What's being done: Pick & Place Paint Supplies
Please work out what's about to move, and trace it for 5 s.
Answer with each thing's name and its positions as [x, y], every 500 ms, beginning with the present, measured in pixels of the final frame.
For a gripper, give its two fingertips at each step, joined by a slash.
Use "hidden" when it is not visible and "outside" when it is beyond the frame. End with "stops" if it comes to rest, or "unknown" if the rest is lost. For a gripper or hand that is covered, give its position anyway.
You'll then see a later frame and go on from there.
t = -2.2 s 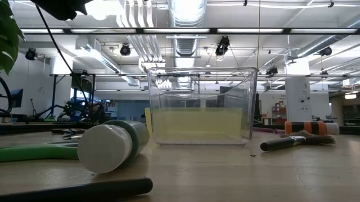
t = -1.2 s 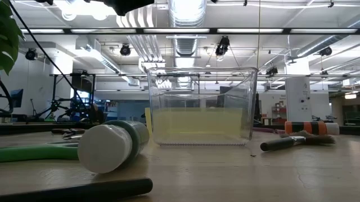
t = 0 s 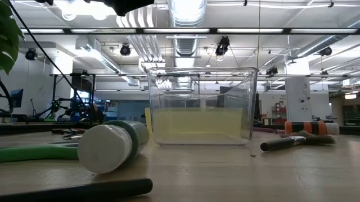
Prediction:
robot's right gripper: outside outside outside outside outside outside outside outside outside outside [332, 83]/[328, 80]

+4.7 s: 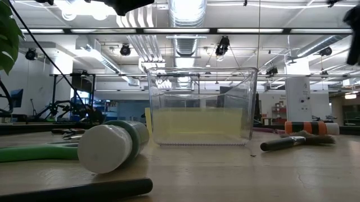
orange paint bottle with white cap: [312, 128] [312, 128] [312, 128] [312, 128] [311, 128] [311, 128] [291, 95] [258, 41] [232, 18] [224, 9] [219, 2]
robot's left gripper: outside [154, 1]/outside [154, 1]/outside [154, 2]/outside [154, 2]/outside [154, 2]/outside [154, 3]/outside outside outside outside outside
robot's right gripper: outside/[351, 64] [326, 97]/[322, 94] [332, 112]/[328, 110] [332, 119]/[326, 115] [332, 128]/[328, 124] [337, 137]/[335, 134] [326, 129]/[325, 128] [272, 44]/[270, 50] [254, 35]/[251, 41] [245, 15]/[241, 23] [233, 6]/[229, 16]

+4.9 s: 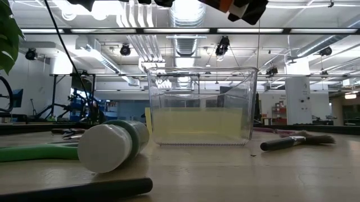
robot's right gripper: [238, 8]/[233, 18] [227, 4]/[223, 13] [227, 3]/[224, 13] outside/[216, 21] outside outside outside outside outside outside outside

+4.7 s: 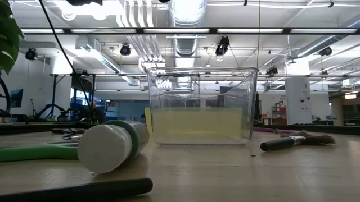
robot's left gripper: outside outside [182, 8]/outside [178, 11]/outside stops

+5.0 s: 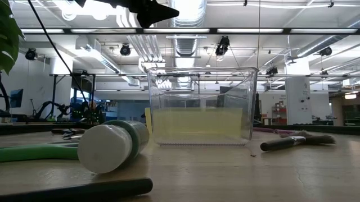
robot's left gripper: [179, 13]/outside [179, 13]/outside [175, 24]/[173, 8] [158, 34]/[152, 22] [125, 44]/[106, 21] outside outside [186, 42]/[134, 73] [172, 55]/[112, 91] [169, 89]/[107, 127] [170, 94]/[106, 129]

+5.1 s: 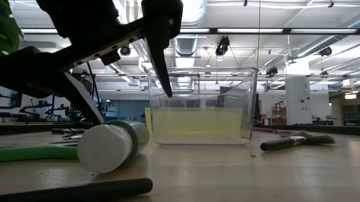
green paint bottle with white cap: [115, 145] [118, 145] [123, 145] [147, 105] [186, 10] [203, 1] [204, 1] [203, 1] [203, 1] [203, 1] [218, 6]
green-handled scissors: [49, 151] [57, 150] stops
robot's left gripper: [171, 95]/[106, 130] [164, 123]/[100, 153] [141, 133]/[126, 140] [155, 105]/[138, 114] [180, 18]/[172, 24] [198, 3]/[197, 7] [200, 1]/[199, 5] [199, 1]/[198, 5] [199, 2]/[198, 6] outside/[197, 9] outside/[171, 1]

